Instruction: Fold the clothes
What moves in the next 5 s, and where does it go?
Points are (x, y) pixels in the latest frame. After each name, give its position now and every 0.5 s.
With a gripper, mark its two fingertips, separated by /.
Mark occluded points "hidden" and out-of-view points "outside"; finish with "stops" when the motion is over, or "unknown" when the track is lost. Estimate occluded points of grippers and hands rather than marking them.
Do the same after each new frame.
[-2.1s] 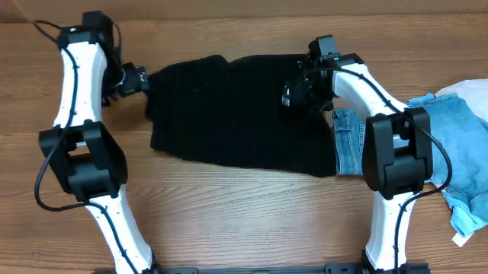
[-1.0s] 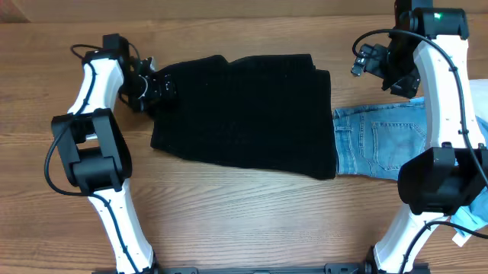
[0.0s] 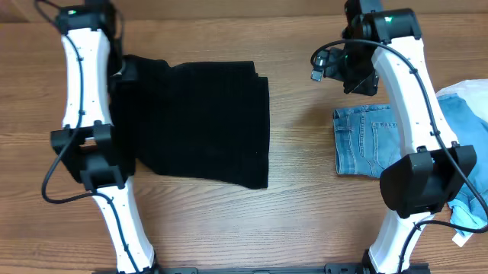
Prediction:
black buttoned garment: (194, 120) (223, 123) (238, 123) (225, 117) (212, 110) (209, 108) (216, 112) (220, 111) stops
robot's left gripper: (125, 93)/(128, 93) (202, 92)/(204, 92) (218, 96)/(221, 97) (219, 90)/(223, 90) (159, 72)/(163, 71) (149, 71)/(153, 70) (176, 79)/(181, 79) (212, 79)/(237, 75) (223, 87)/(257, 82) (68, 70)/(108, 41) (93, 109)/(129, 85)
robot's right gripper: (314, 82)/(352, 92) (304, 115)/(337, 127) (297, 123)/(327, 136) (296, 127)/(325, 139) (277, 131)/(306, 141) (290, 132)/(320, 146) (309, 113)/(342, 131) (315, 119)/(349, 138) (311, 114)/(345, 133) (242, 103)/(272, 114) (223, 125)/(236, 128)

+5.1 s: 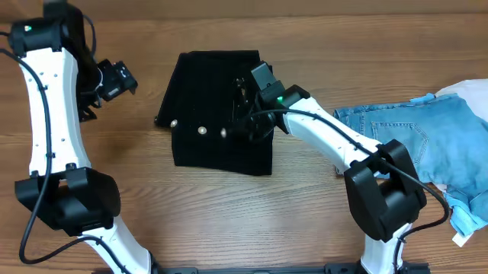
black buttoned garment: (220, 112) (236, 109) (248, 110) stops
robot's left gripper: (97, 117)/(133, 93) (99, 117)/(134, 93) (105, 116)/(141, 93) (153, 101)/(163, 97) (216, 120)/(216, 120) (229, 124)/(234, 123) (220, 127)/(231, 125) (208, 111)/(237, 108) (181, 112)/(213, 103) (108, 138)/(134, 113) (105, 138)/(132, 114)
robot's right gripper: (229, 127)/(232, 128) (262, 115)/(262, 115) (287, 112)/(304, 114) (262, 87)/(265, 87) (261, 88)/(261, 88) (306, 98)/(306, 98) (296, 100)/(329, 109) (280, 103)/(309, 114) (271, 97)/(301, 108) (257, 106)/(290, 107) (263, 109)/(264, 109)

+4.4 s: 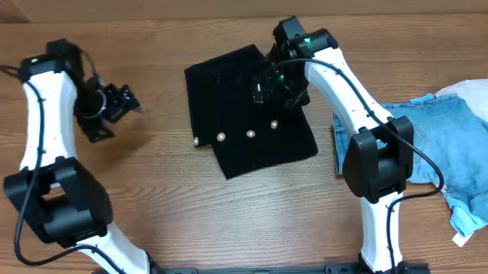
black buttoned garment: (249, 110) (248, 110) (245, 111) (237, 112) (239, 112) (239, 112) (235, 113) (220, 124) (206, 136) stops
robot's left gripper: (116, 135)/(143, 112) (105, 138)/(132, 114) (101, 137)/(127, 113) (80, 131)/(105, 107) (132, 118)/(163, 101) (171, 106)/(205, 96) (151, 111)/(186, 100) (51, 92)/(88, 65) (54, 87)/(91, 61) (157, 122)/(193, 108) (171, 172)/(204, 157)
robot's right gripper: (253, 104)/(286, 105) (265, 109)/(266, 109) (226, 110)/(226, 110) (169, 138)/(189, 139) (275, 80)/(310, 92) (244, 93)/(270, 101) (250, 114)/(250, 114) (164, 150)/(164, 150) (158, 154)/(193, 154) (300, 89)/(328, 97) (264, 122)/(289, 118)

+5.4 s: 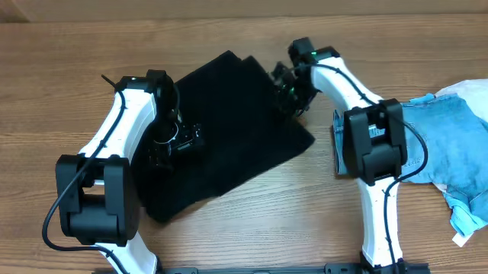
black buttoned garment: (210, 137) (263, 112) (261, 110) (237, 108) (239, 108) (233, 110) (238, 111) (242, 113) (226, 118) (201, 124) (199, 125)
robot's left gripper: (173, 168)/(205, 153) (186, 175)/(214, 161) (200, 150)/(200, 150) (127, 121)/(135, 115) (135, 118)/(161, 103) (133, 130)/(160, 114) (144, 122)/(160, 114) (194, 118)/(212, 112) (171, 136)/(193, 129) (129, 149)/(148, 138) (118, 128)/(148, 114)
robot's right gripper: (274, 116)/(274, 116) (323, 99)/(324, 99) (316, 102)/(317, 102) (315, 114)/(316, 115) (313, 95)/(314, 96) (215, 115)/(217, 115) (281, 98)/(282, 98) (298, 84)/(333, 93) (298, 68)/(327, 79) (267, 72)/(294, 79) (260, 86)/(278, 89)

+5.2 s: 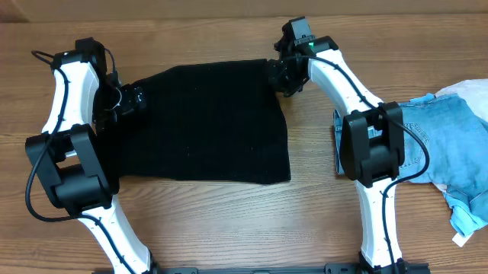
black buttoned garment: (198, 125) (203, 114) (200, 114) (199, 114) (199, 114) (200, 114) (199, 111) (196, 107) (194, 108) (193, 109) (216, 105)
robot's left gripper: (118, 128)/(148, 114) (117, 128)/(147, 114) (123, 121)/(148, 108) (123, 106)/(151, 96) (135, 94)/(135, 94) (133, 98)/(160, 92) (140, 73)/(140, 73) (109, 77)/(144, 68) (122, 104)/(156, 88) stops
robot's right gripper: (267, 88)/(269, 89) (264, 36)/(264, 36) (279, 76)/(310, 84) (293, 80)/(328, 88) (293, 81)/(328, 89) (292, 80)/(327, 88) (291, 79)/(326, 88) (276, 80)/(311, 86) (278, 95)/(304, 100) (243, 113)/(262, 115) (288, 114)/(289, 114)

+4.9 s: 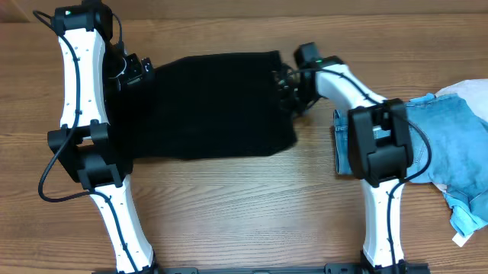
black buttoned garment: (206, 107) (256, 98) (218, 99) (234, 104) (263, 109) (264, 111) (262, 112) (262, 112) (252, 114) stops
robot's right gripper: (265, 116)/(266, 116) (311, 91)/(312, 91) (235, 93)/(237, 93) (267, 109)/(268, 109) (330, 99)/(332, 99) (218, 129)/(248, 125) (309, 52)/(348, 66) (280, 96)/(300, 108) (242, 75)/(244, 76) (257, 84)/(277, 93) (247, 149)/(247, 149)

